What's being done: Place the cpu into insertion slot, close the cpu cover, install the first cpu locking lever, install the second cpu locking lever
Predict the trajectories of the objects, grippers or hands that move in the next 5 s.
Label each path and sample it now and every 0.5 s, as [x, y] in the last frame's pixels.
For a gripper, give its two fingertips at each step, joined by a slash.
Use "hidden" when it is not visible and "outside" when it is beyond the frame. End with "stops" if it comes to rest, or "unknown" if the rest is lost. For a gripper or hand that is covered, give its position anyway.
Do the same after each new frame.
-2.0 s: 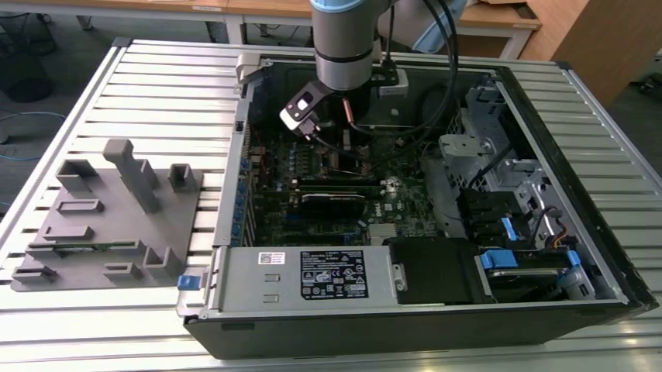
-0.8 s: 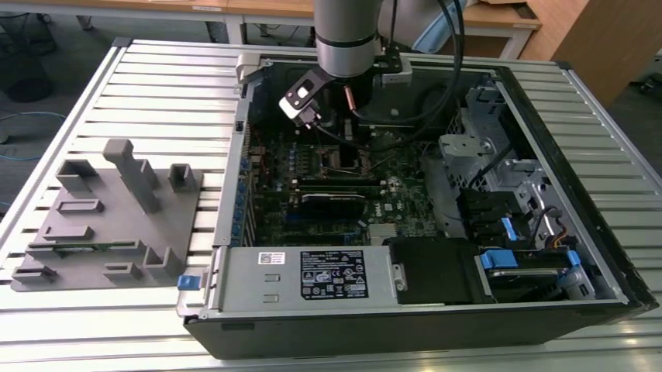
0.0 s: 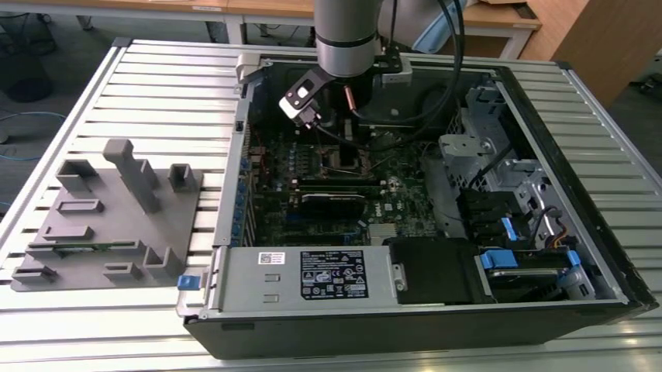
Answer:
gripper: [349, 174]/[347, 153] [349, 171]/[348, 158] [348, 166]/[348, 162] [348, 164]/[348, 164] stops

